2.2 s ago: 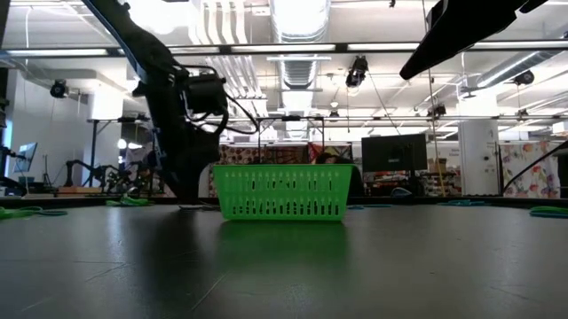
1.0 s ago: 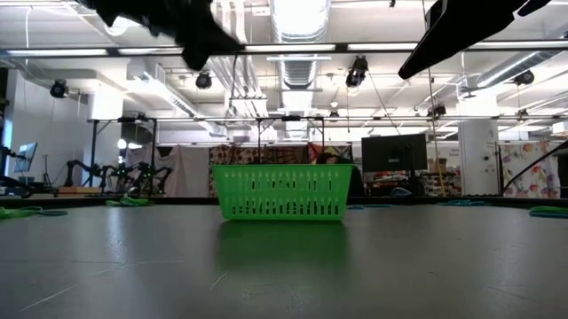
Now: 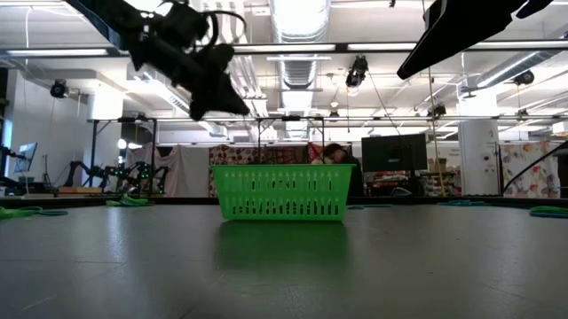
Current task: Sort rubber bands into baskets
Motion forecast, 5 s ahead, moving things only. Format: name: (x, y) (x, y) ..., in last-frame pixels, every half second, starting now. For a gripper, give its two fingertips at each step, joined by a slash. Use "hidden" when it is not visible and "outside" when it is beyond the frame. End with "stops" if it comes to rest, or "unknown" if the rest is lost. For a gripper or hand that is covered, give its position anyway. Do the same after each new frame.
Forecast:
black rubber band: (248, 159) (244, 164) (227, 196) (220, 207) (220, 207) (220, 207) (221, 199) (235, 156) (250, 102) (272, 75) (270, 64)
black rubber band: (248, 144) (245, 149) (220, 179) (203, 193) (200, 198) (198, 201) (196, 202) (205, 199) (208, 197) (207, 198) (207, 206)
left gripper: (246, 114)/(248, 112) (244, 121)/(247, 118) (219, 151)/(222, 149) (200, 174)/(204, 172) (190, 186)/(194, 184) (184, 193)/(188, 191) (180, 197)/(184, 195) (188, 193)/(192, 191) (193, 189)/(197, 186) (195, 188)/(200, 186) (189, 198)/(197, 195)
right gripper: (402, 79)/(397, 74) (369, 89)/(365, 84) (281, 133)/(275, 131) (246, 188)/(239, 183) (236, 204)/(226, 200) (234, 205)/(228, 203) (233, 190)/(230, 189) (241, 127)/(238, 126) (257, 74)/(253, 72) (279, 43)/(275, 39) (279, 33)/(276, 28)

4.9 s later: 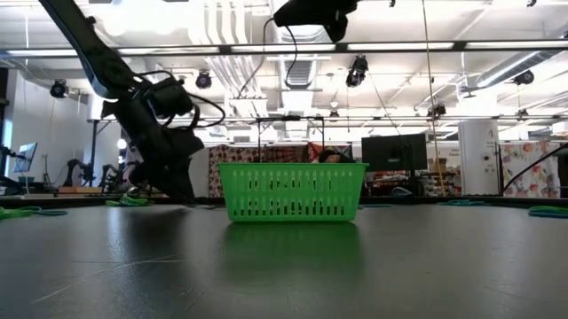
black rubber band: (267, 57) (283, 92) (291, 142) (288, 189) (287, 195) stops
black rubber band: (206, 206) (214, 206) (218, 206) (218, 206) (218, 206) (218, 206) (218, 206) (218, 206) (221, 208) (223, 208) (227, 204)
left gripper: (188, 206)/(195, 205) (195, 170)/(204, 157) (204, 131)/(214, 109) (211, 106)/(222, 82) (208, 113)/(224, 91) (206, 139)/(226, 126) (204, 181)/(227, 177) (208, 204)/(230, 202) (219, 206)/(231, 205) (225, 206)/(230, 206) (226, 197)/(229, 195)
right gripper: (277, 25)/(273, 19) (289, 65)/(284, 61) (294, 120)/(290, 117) (288, 163)/(283, 158) (292, 133)/(285, 122) (322, 97)/(317, 84) (351, 104)/(348, 93) (353, 105)/(350, 93) (350, 103)/(347, 89) (352, 107)/(348, 94) (352, 106)/(348, 97)

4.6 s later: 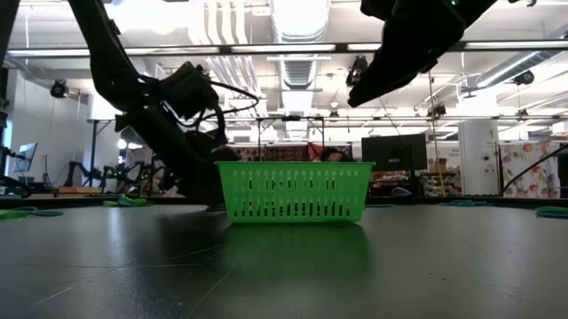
black rubber band: (224, 208) (228, 203) (232, 179) (258, 132) (297, 133) (304, 168) (302, 185) (293, 191) (283, 195) stops
left gripper: (226, 206)/(230, 206) (226, 195)/(229, 193) (227, 165)/(231, 162) (260, 112)/(262, 108) (304, 117)/(308, 113) (312, 151)/(315, 147) (306, 167)/(312, 163) (292, 179)/(304, 174) (280, 179)/(296, 173) (255, 157)/(269, 153) (179, 157)/(198, 158)
right gripper: (352, 107)/(349, 95) (352, 106)/(348, 97) (355, 106)/(350, 100) (359, 106)/(352, 99) (368, 99)/(360, 93) (382, 101)/(369, 96) (389, 100)/(374, 95) (393, 95)/(378, 91) stops

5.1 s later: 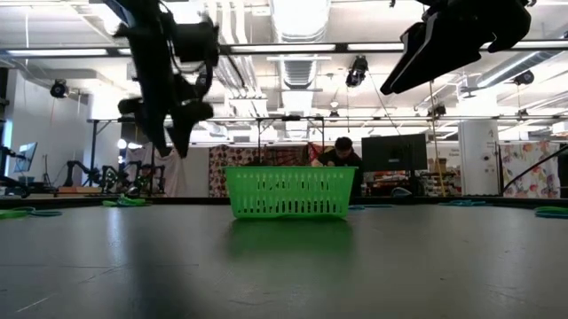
black rubber band: (146, 204) (146, 204) (146, 204) (146, 204) (146, 204) (146, 204) (146, 202) (160, 180) (189, 123) hidden hidden
green rubber band: (132, 201) (132, 201) (132, 201) (132, 201) (132, 201) (132, 201) (132, 201) (142, 200) (179, 203) stops
left gripper: (164, 157)/(184, 159) (142, 186)/(157, 186) (154, 187)/(164, 191) (147, 194)/(158, 197) (140, 201)/(152, 204) (147, 204)/(151, 204) (145, 201)/(148, 201) (168, 160)/(171, 160) (187, 102)/(191, 101) (229, 139)/(232, 138) (270, 177)/(274, 175)
right gripper: (397, 93)/(381, 90) (397, 93)/(381, 90) (400, 98)/(385, 95) (404, 97)/(389, 94) (408, 96)/(392, 94) (408, 95)/(393, 94) (409, 93)/(393, 92) (401, 84)/(395, 80) stops

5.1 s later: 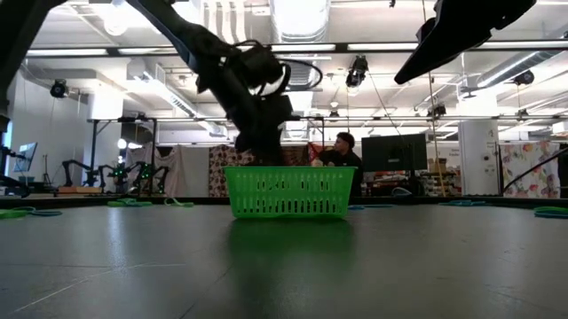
black rubber band: hidden (285, 160) (283, 71) (302, 74) (286, 156) (278, 182) (279, 192) stops
left gripper: (279, 184)/(282, 183) (289, 130)/(291, 128) (284, 32)/(287, 29) (294, 40)/(297, 37) (285, 133)/(289, 129) (271, 165)/(276, 163) (268, 188)/(277, 186) (264, 172)/(274, 170) (254, 142)/(258, 135) (242, 137)/(243, 124) (238, 142)/(239, 130)
right gripper: (399, 82)/(394, 79) (389, 87)/(384, 82) (377, 61)/(373, 56) (378, 61)/(372, 55) (379, 62)/(373, 56) (379, 63)/(373, 56) (384, 70)/(378, 64) (394, 93)/(388, 89) (388, 125)/(381, 120) (375, 155)/(366, 149) (371, 175)/(363, 170)

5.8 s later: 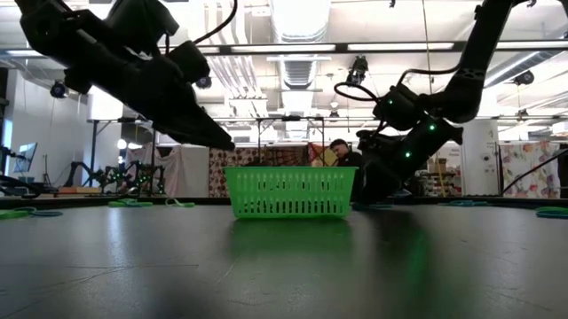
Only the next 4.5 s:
blue rubber band: (369, 206) (373, 205) (386, 192) (397, 174) (430, 191) (464, 208) (484, 218) (479, 218) (472, 217) (426, 184)
left gripper: (233, 150)/(232, 139) (244, 129)/(245, 117) stops
right gripper: (364, 206)/(358, 205) (368, 202)/(365, 201) (382, 179)/(379, 177) (404, 144)/(400, 141) (431, 173)/(426, 171) (458, 202)/(451, 200) (464, 218)/(456, 215) (448, 220)/(441, 217) (440, 219)/(431, 216) (414, 157)/(409, 152)

